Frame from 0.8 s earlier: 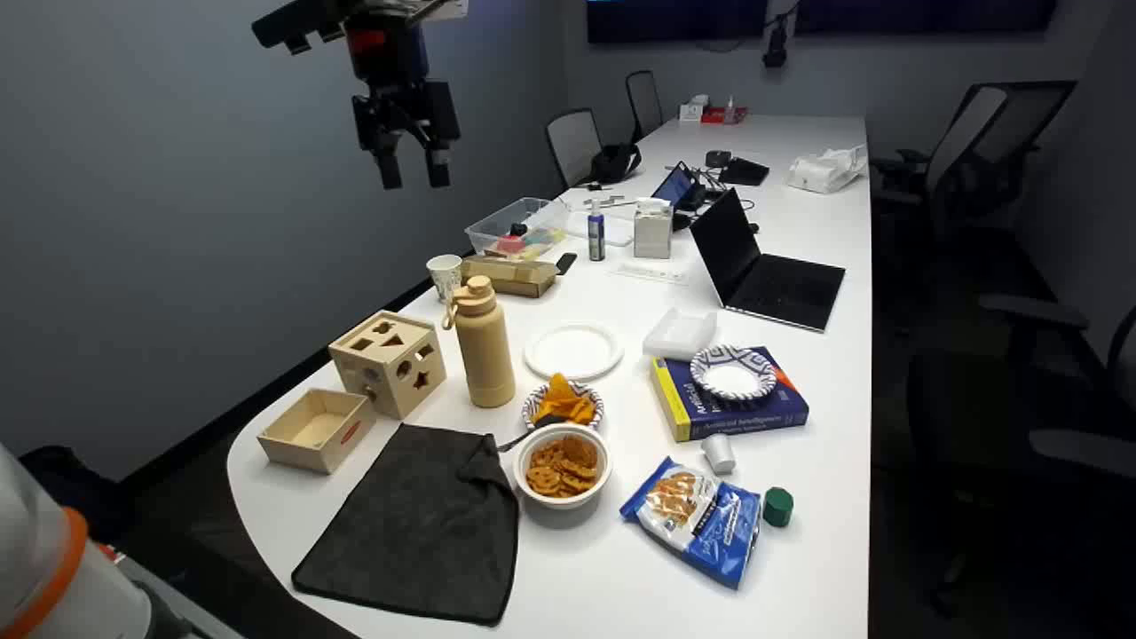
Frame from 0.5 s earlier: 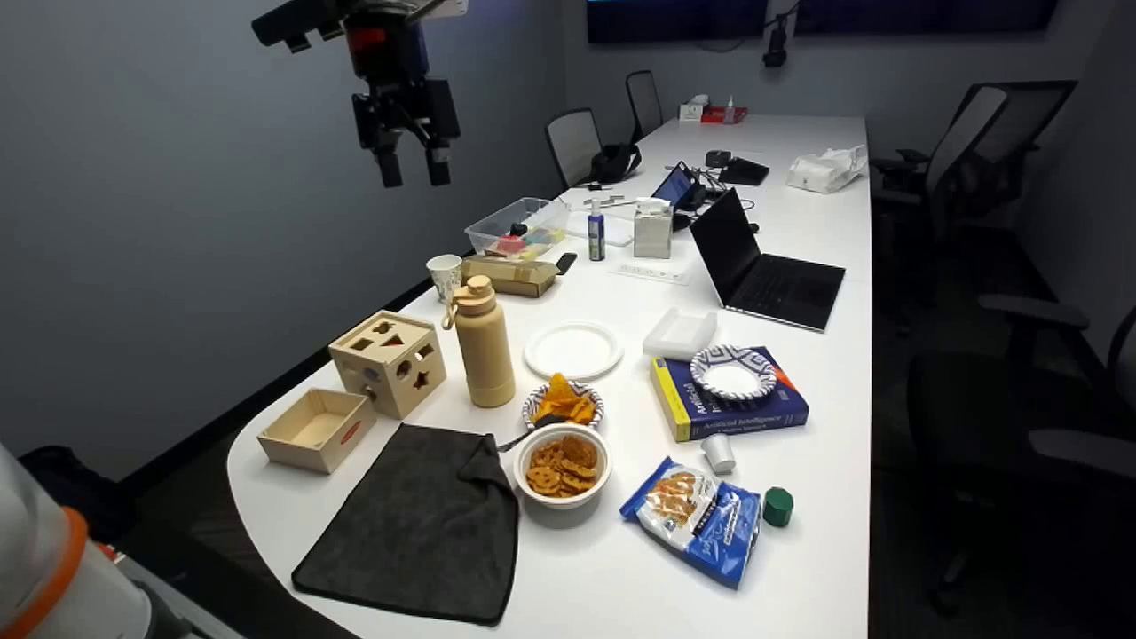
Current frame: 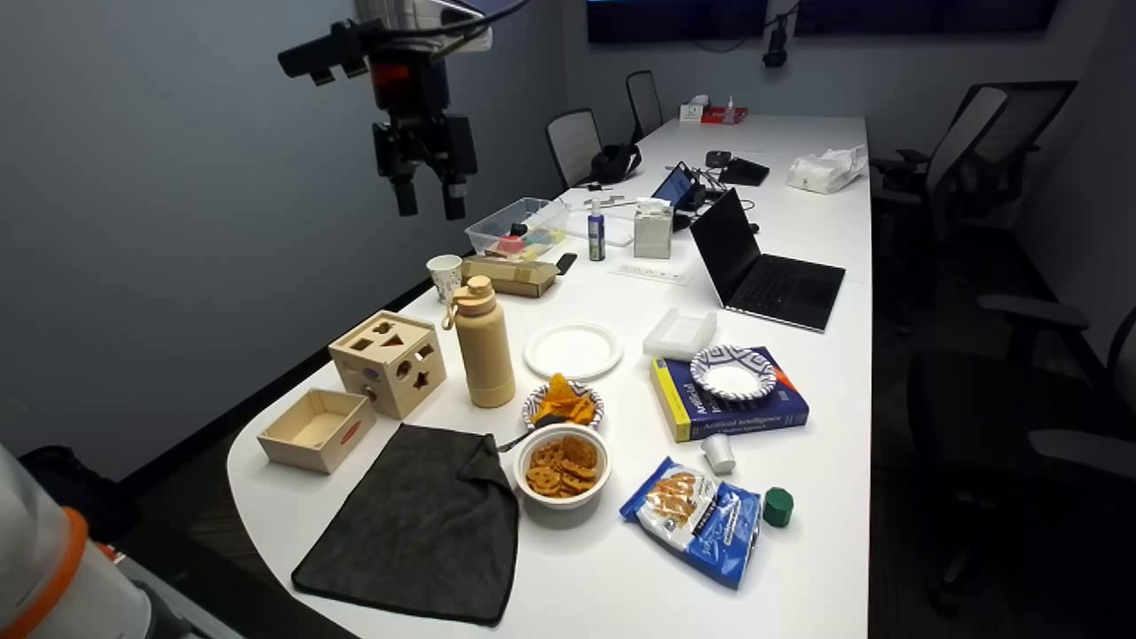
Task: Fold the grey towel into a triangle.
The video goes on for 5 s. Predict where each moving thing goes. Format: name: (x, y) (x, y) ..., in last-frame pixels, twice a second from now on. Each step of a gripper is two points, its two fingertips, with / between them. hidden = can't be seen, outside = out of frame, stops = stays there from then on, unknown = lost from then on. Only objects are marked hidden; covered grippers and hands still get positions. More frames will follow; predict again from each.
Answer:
gripper: (457, 219)/(413, 216) (496, 352)/(454, 328) (502, 487)/(464, 447) (494, 567)/(463, 515) (493, 609)/(466, 551) (494, 621)/(469, 562) (492, 628)/(473, 575) (486, 608)/(480, 591) (492, 591)/(489, 584) (481, 560)/(479, 554) (438, 487)/(434, 484)

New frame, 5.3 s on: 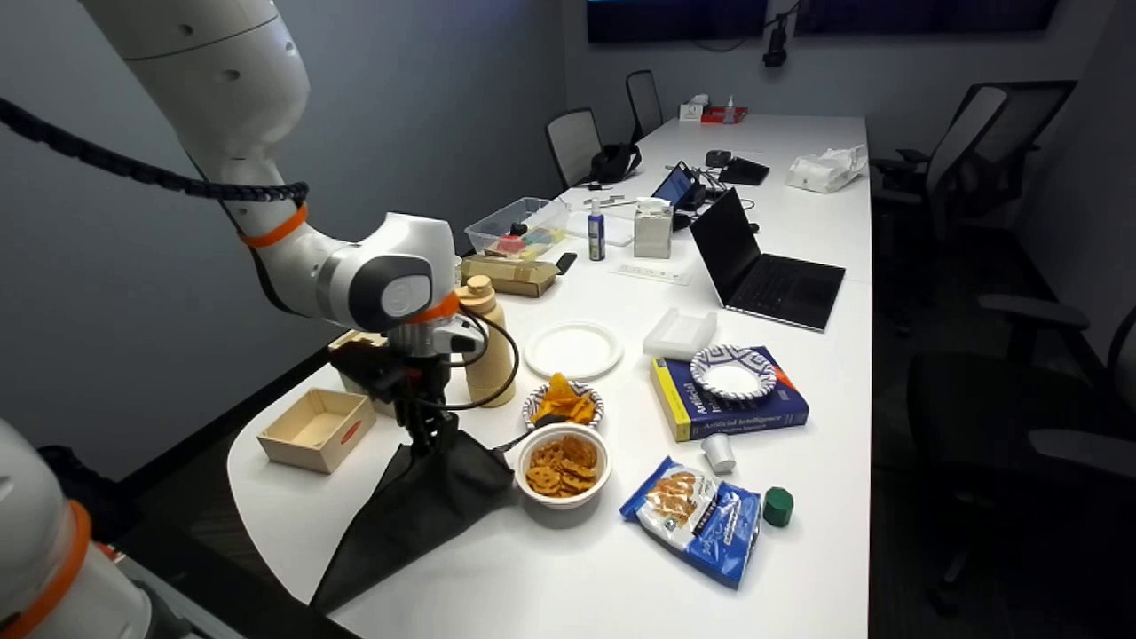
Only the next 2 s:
gripper: (427, 459)/(424, 456) (411, 449)/(407, 446) (406, 454)/(402, 452) (417, 458)/(392, 445) (425, 440)/(382, 418)

